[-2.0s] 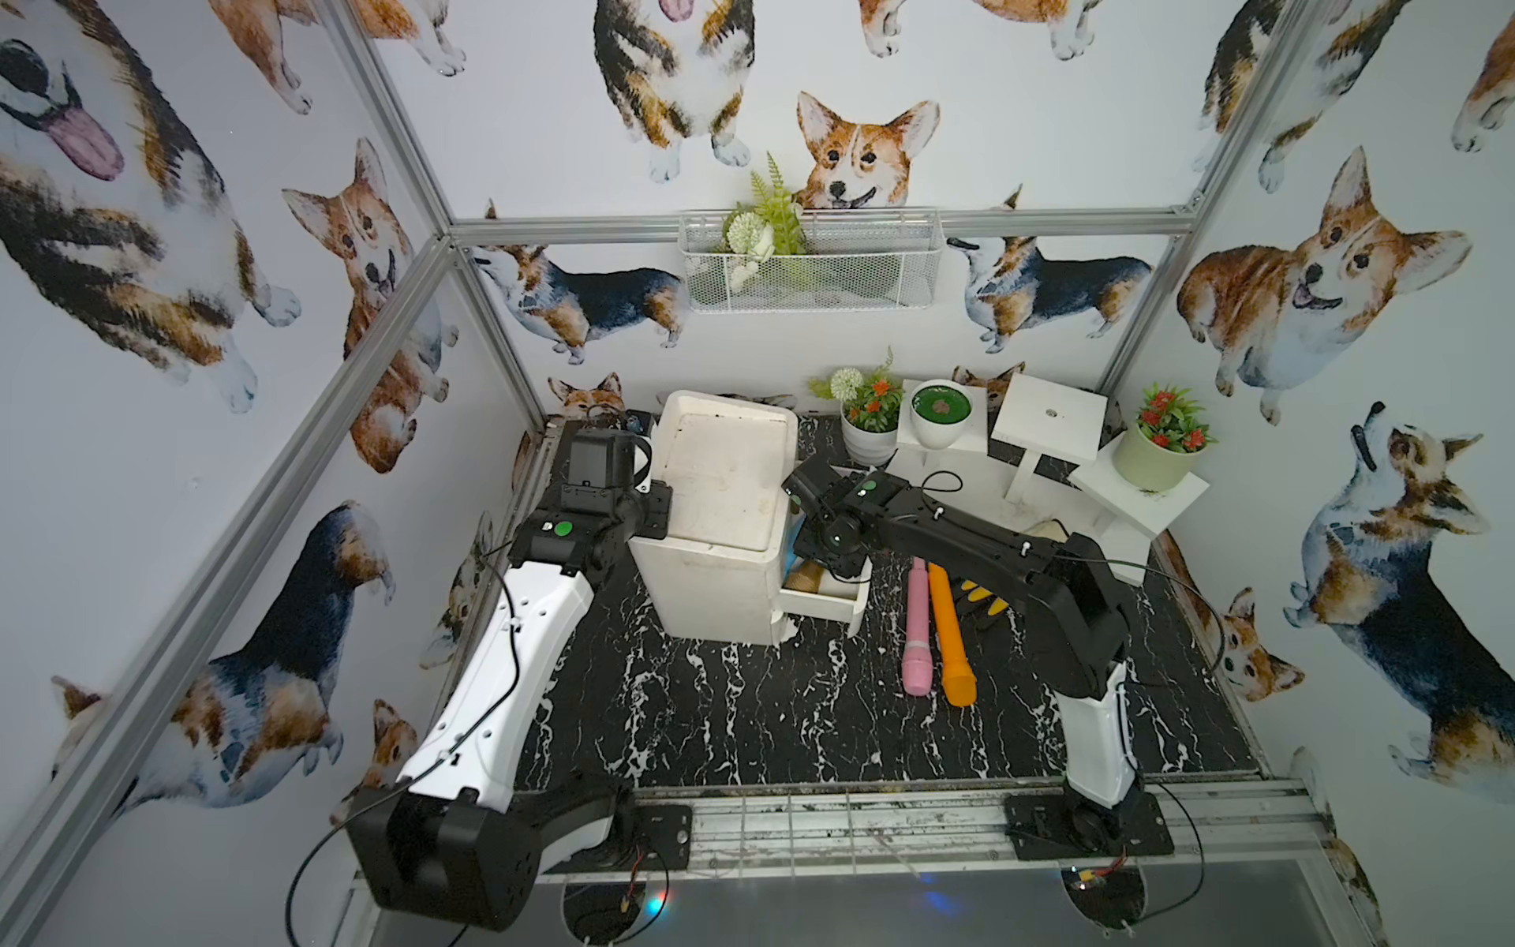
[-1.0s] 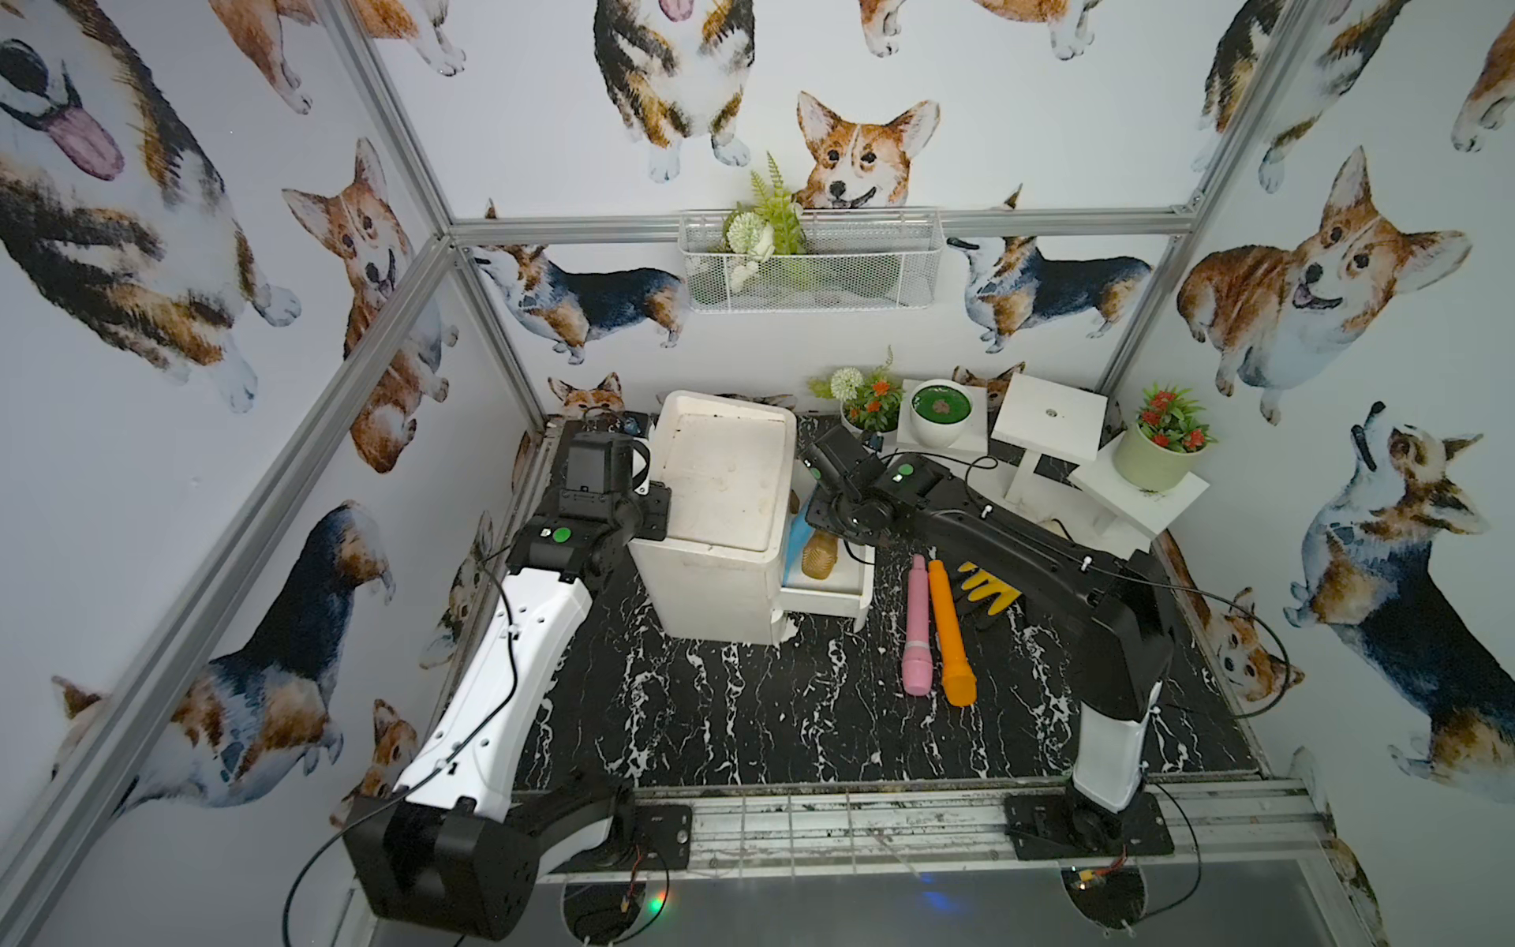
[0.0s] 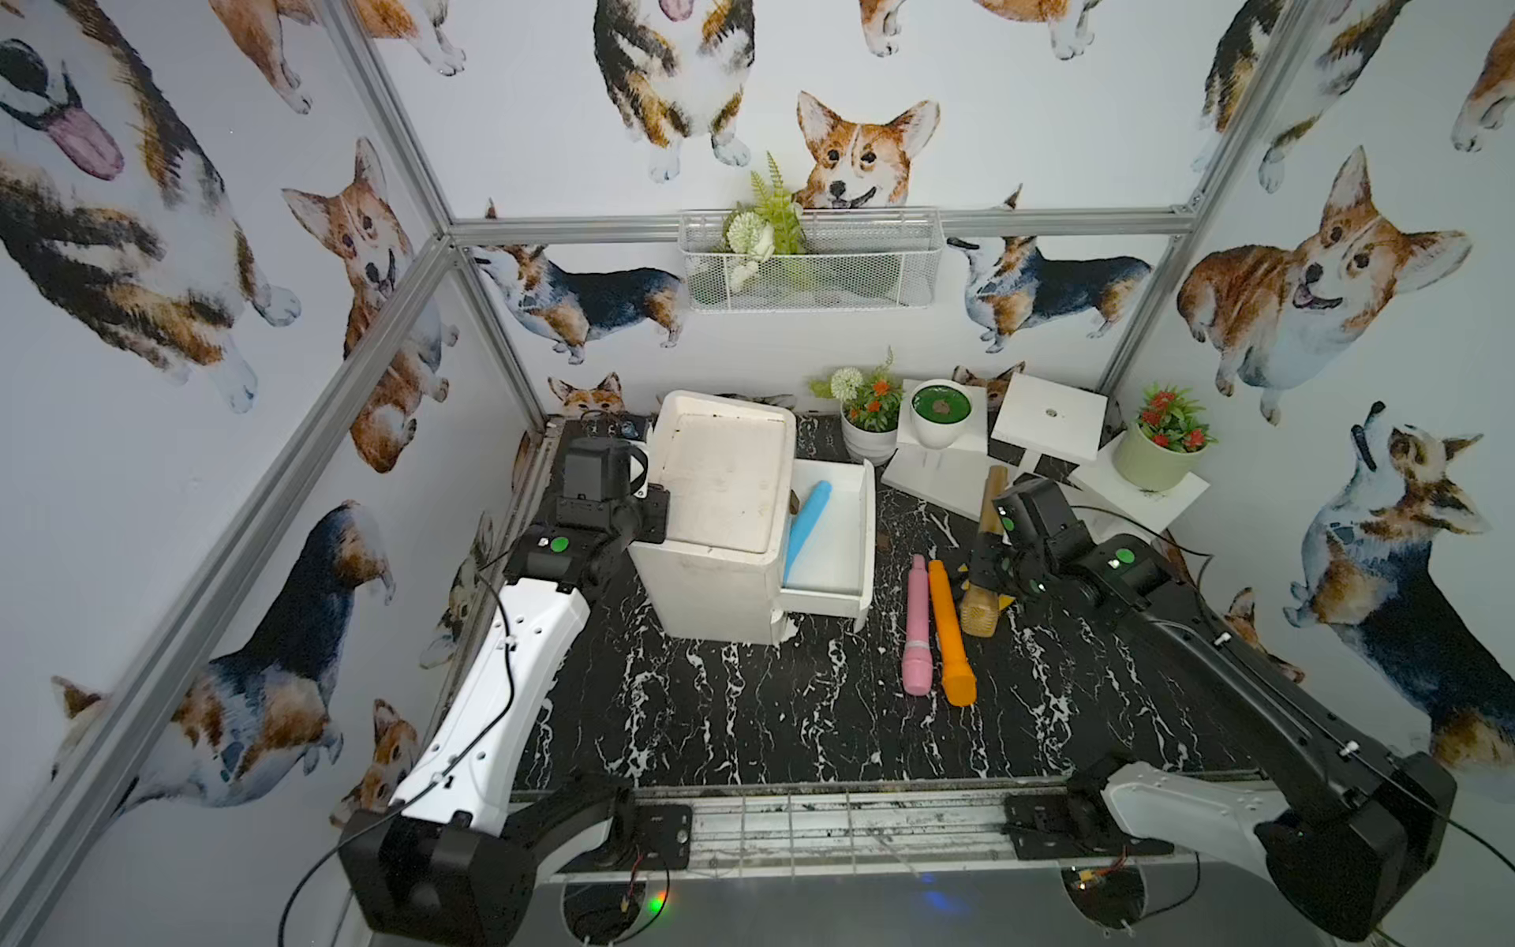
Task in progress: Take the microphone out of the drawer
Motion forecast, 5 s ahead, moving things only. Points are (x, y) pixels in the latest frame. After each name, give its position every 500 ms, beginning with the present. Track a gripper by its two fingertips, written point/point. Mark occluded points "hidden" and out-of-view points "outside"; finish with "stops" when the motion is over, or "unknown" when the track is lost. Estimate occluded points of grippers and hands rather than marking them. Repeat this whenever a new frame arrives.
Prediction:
gold microphone: (987, 559) (1001, 616) (980, 630) (978, 627) (966, 629) (954, 627) stops
pink microphone: (916, 627) (916, 627) (916, 627) (916, 627) (900, 625) (878, 620) (859, 613) (840, 608) (829, 603) stops
orange microphone: (949, 637) (949, 637) (949, 637) (949, 637) (935, 637) (921, 637) stops
robot's right gripper: (969, 560)/(991, 567) (984, 621)/(1007, 624) (964, 637)/(985, 636) (961, 635)/(982, 633) (952, 638)/(972, 635) (940, 635)/(961, 634) (932, 617)/(962, 619) (939, 570)/(973, 577) (887, 531)/(916, 544) (819, 497)/(842, 514) (799, 503)/(820, 522)

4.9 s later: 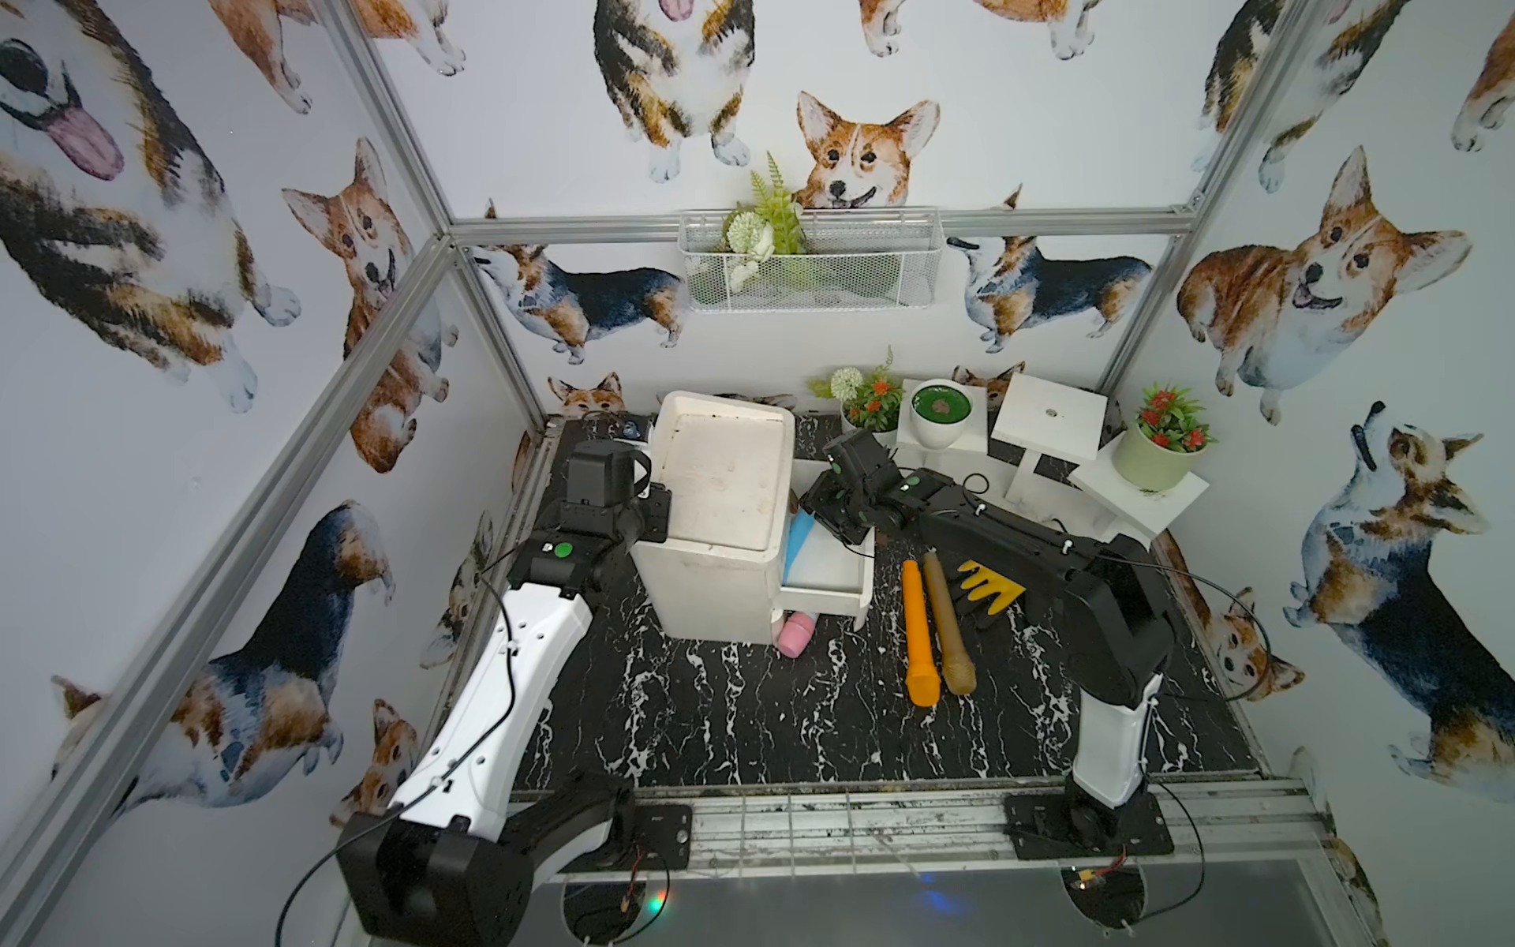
blue microphone: (800, 533) (798, 535) (798, 535) (803, 535) (810, 528) (837, 504) (885, 520) (926, 563) (918, 623) (898, 639) (890, 645)
pink microphone: (821, 601) (821, 601) (821, 601) (821, 601) (821, 601) (821, 601) (823, 601) (827, 602) (831, 604) (842, 608) (851, 611)
robot's right gripper: (801, 500)/(823, 518) (791, 515)/(812, 534) (793, 514)/(802, 523) (805, 507)/(818, 517) (810, 490)/(825, 498) (830, 461)/(848, 466) (888, 474)/(906, 480) (929, 523)/(946, 531) (914, 580)/(930, 588) (890, 601)/(906, 609) (881, 609)/(897, 617)

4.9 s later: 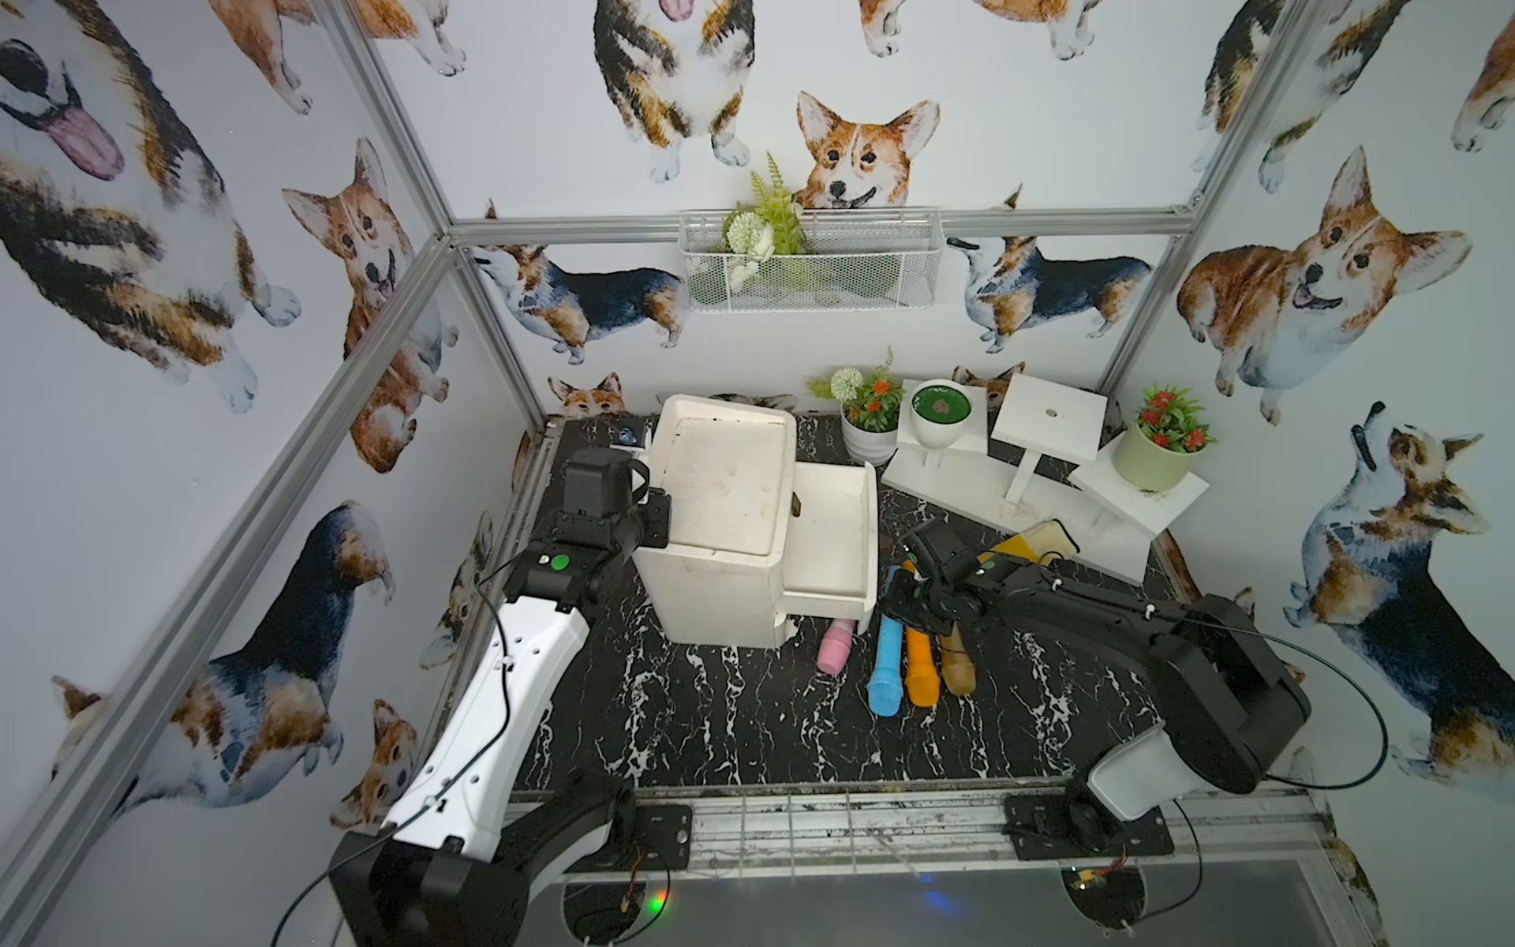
white upper drawer: (826, 542) (826, 542) (826, 542) (826, 542) (826, 542) (824, 545) (808, 543) (792, 541) (775, 539) (757, 538) hidden
blue microphone: (890, 644) (888, 649) (878, 649) (857, 649) stops
robot's right gripper: (882, 608)/(898, 615) (879, 616)/(896, 623) (876, 614)/(900, 624) (921, 583)/(925, 585) (905, 547)/(906, 548) (872, 535)/(873, 536) (840, 527)/(841, 528) (847, 519)/(848, 520) (827, 514)/(828, 514) (798, 532)/(799, 532) (819, 531)/(823, 534)

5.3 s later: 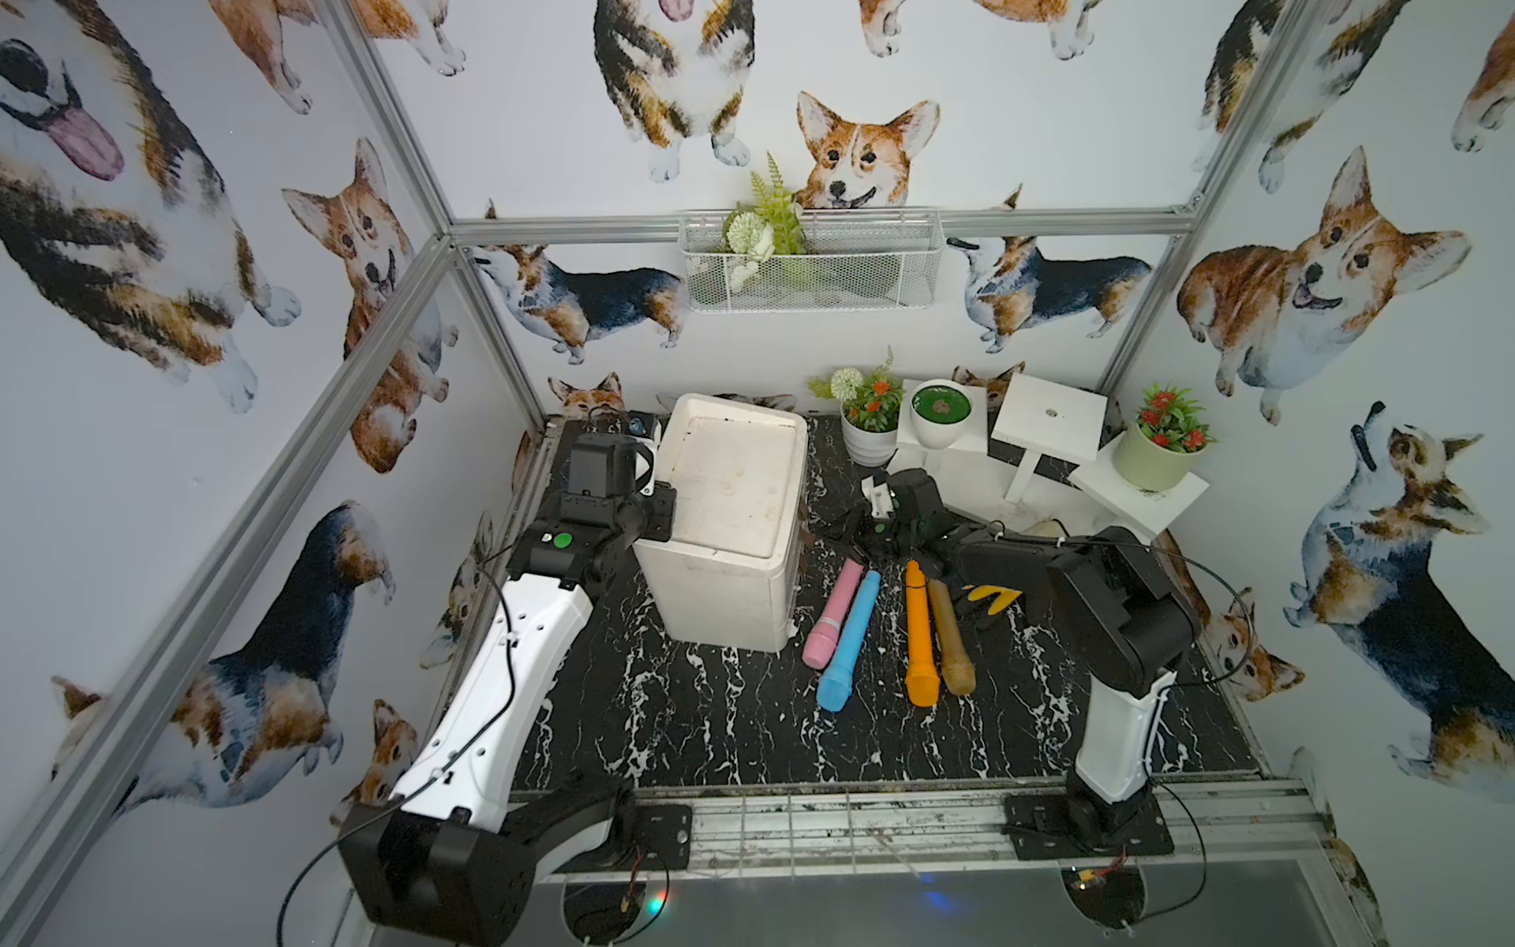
white lower drawer: hidden hidden hidden hidden hidden hidden (789, 570) (818, 574) stops
blue microphone: (850, 644) (850, 644) (852, 646) (859, 649) (881, 655) (889, 657) (885, 656) (896, 657) stops
pink microphone: (838, 608) (838, 608) (838, 608) (845, 611) (848, 612) (854, 615) (865, 619) (874, 621) stops
robot's right gripper: (817, 533)/(824, 539) (812, 548)/(820, 563) (805, 544)/(811, 566) (803, 551)/(806, 574) (801, 552)/(802, 571) (801, 555)/(801, 557) (845, 559)/(846, 561) (881, 568)/(881, 570) (881, 556)/(889, 570) (880, 533)/(901, 550) (821, 554)/(845, 567)

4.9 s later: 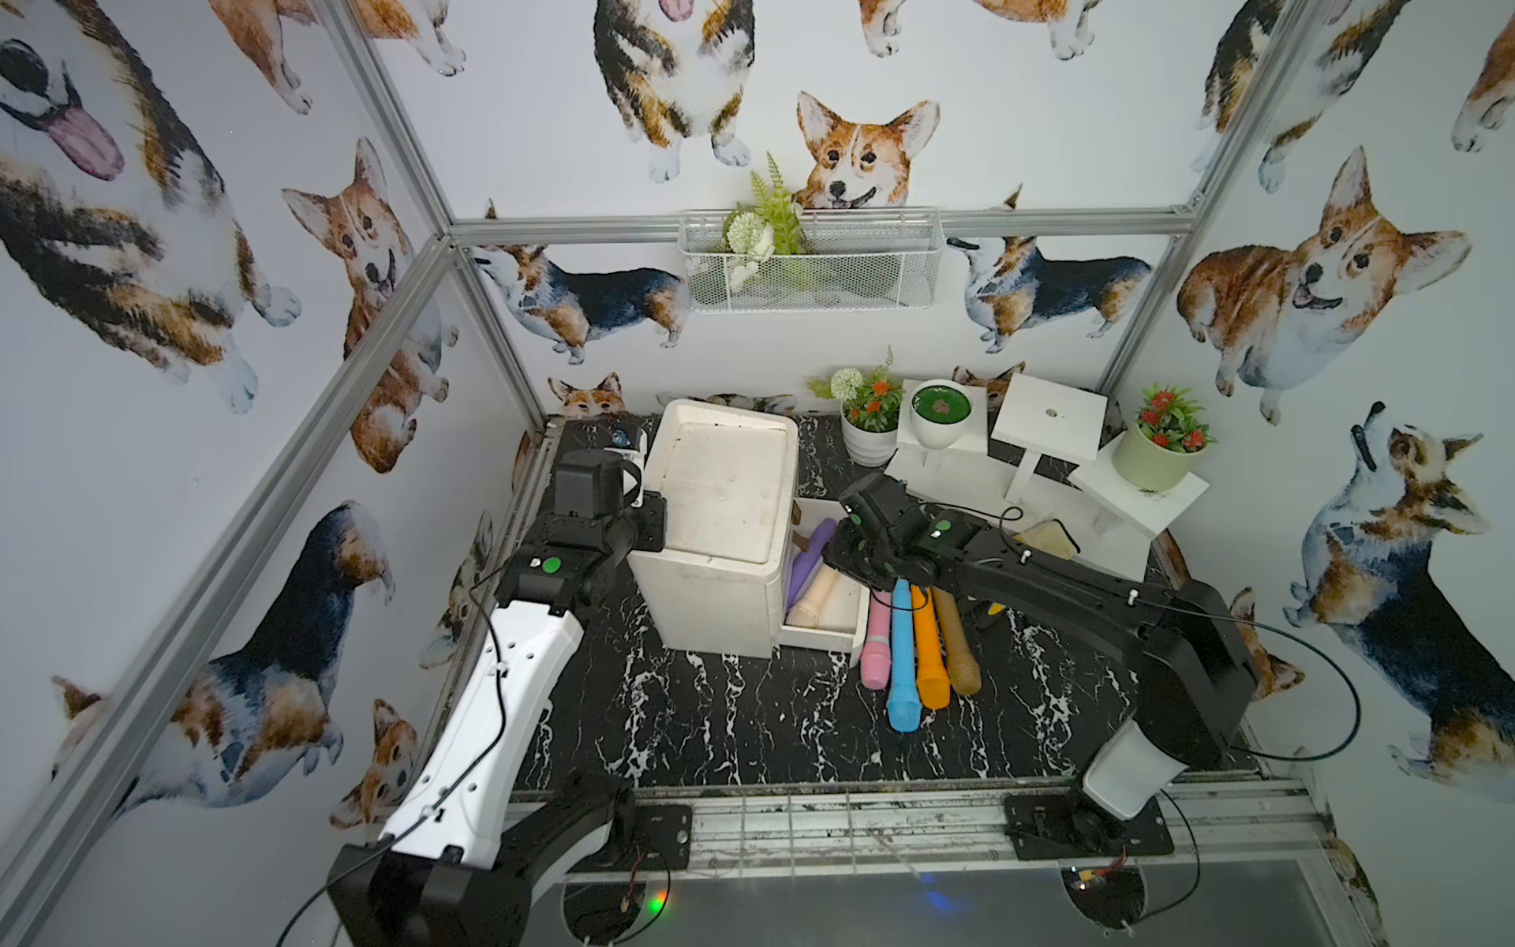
beige microphone: (824, 580) (824, 580) (817, 575) (817, 575) (812, 573) (807, 571) (805, 568) (808, 563) (815, 537) (872, 545) (971, 590)
robot's right gripper: (825, 550)/(848, 563) (809, 562)/(834, 574) (798, 558)/(821, 570) (818, 583)/(840, 594) (813, 577)/(835, 588) (798, 570)/(822, 582) (785, 574)/(809, 587) (794, 576)/(811, 584) (798, 541)/(817, 545) (850, 541)/(870, 543) (964, 605)/(985, 608)

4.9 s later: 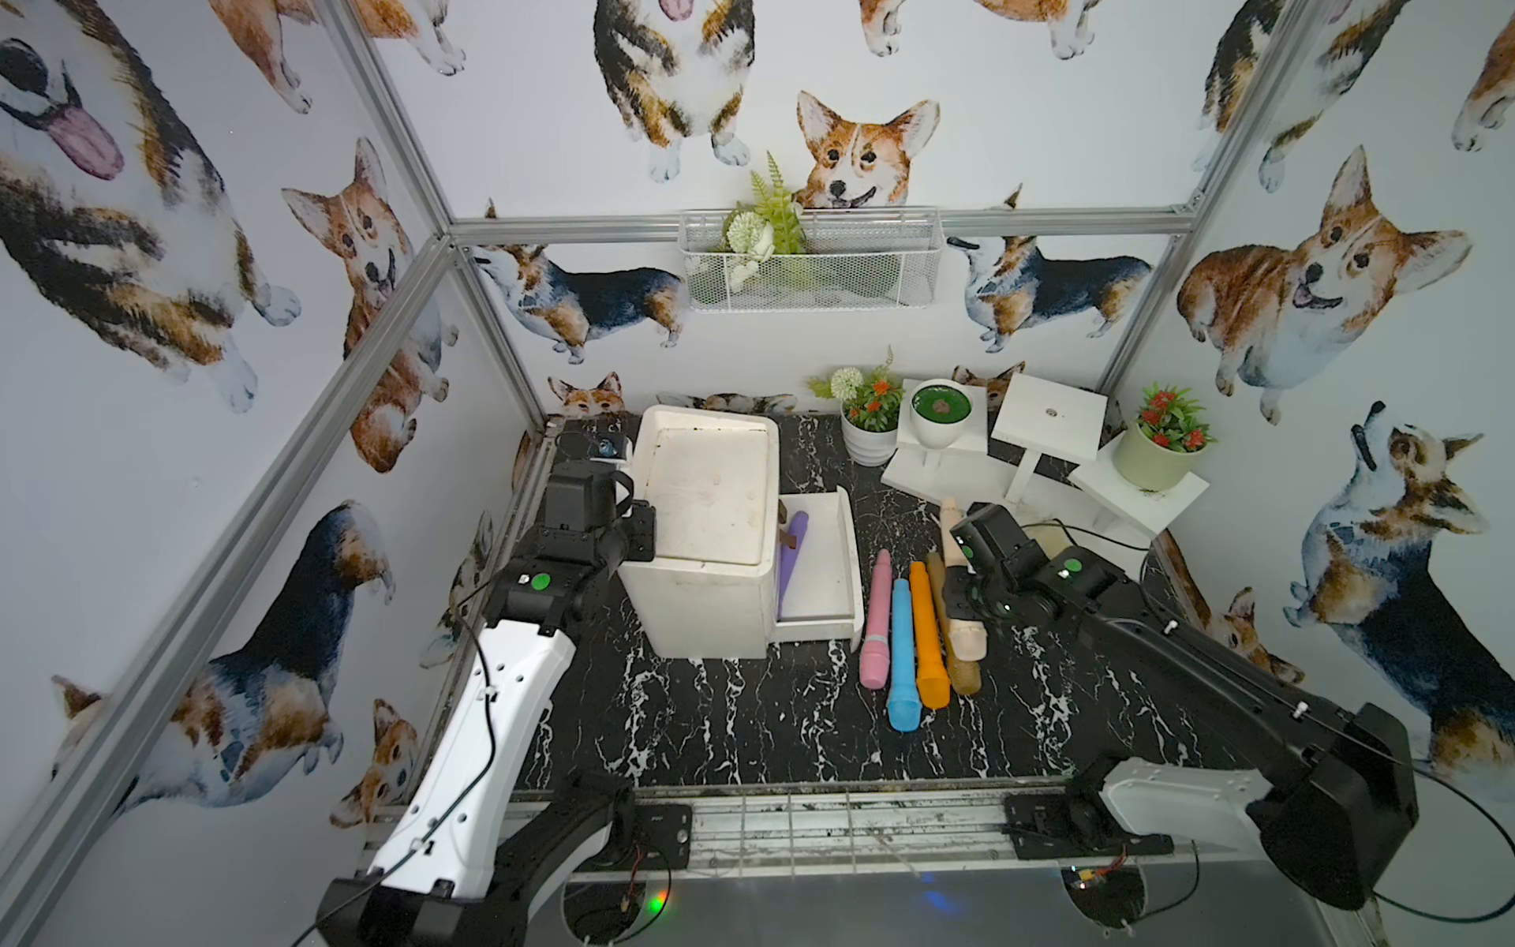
beige microphone: (959, 585) (1053, 627) (1058, 634) (1055, 643) stops
robot's right gripper: (946, 595)/(967, 596) (1041, 636)/(1062, 648) (1043, 645)/(1064, 656) (1029, 653)/(1053, 666) (1015, 637)/(1056, 662) (1027, 614)/(1069, 640) (988, 586)/(1026, 606) (877, 556)/(909, 567) (801, 542)/(827, 554) (784, 550)/(808, 564) (780, 556)/(803, 571)

